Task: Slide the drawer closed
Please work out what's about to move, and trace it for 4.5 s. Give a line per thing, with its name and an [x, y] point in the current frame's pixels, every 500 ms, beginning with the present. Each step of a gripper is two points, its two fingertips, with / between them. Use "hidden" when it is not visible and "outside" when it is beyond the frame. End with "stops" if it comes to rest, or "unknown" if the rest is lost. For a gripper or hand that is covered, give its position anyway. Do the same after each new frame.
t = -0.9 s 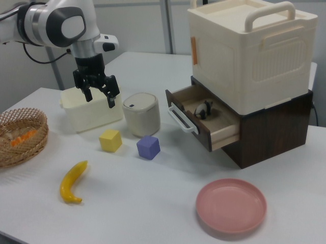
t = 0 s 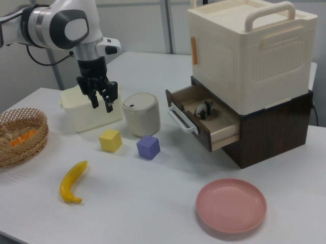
dark wooden drawer with white handle: [202, 116] [202, 116] [207, 114] [212, 112] [216, 111] [219, 109] stops
gripper: [111, 111]/[98, 107] [117, 113]/[114, 112] [150, 120]/[148, 119] [179, 126]/[178, 125] [207, 107]/[206, 106] [210, 102]/[208, 101] [210, 103]/[209, 102] [198, 94]/[196, 93] [126, 112]/[118, 110] [118, 101]/[97, 97]

